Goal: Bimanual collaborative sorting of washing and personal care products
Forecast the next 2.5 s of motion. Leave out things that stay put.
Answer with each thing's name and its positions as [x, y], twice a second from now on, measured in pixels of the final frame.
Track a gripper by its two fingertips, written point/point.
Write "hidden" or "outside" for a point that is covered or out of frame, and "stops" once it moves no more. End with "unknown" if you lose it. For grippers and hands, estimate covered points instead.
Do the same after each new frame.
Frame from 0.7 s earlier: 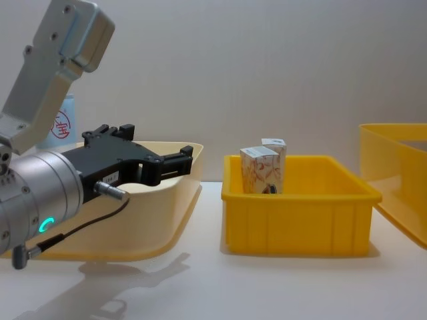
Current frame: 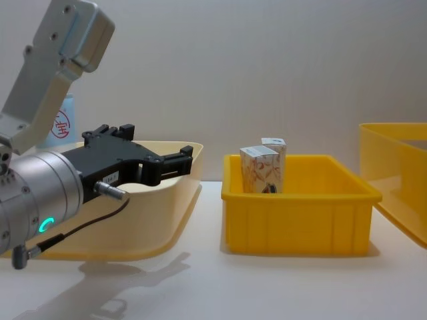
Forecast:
right gripper: outside [426, 99]/[426, 89] [422, 100]/[426, 90] [398, 122]/[426, 111] [379, 141]/[426, 131] [372, 149]/[426, 139]

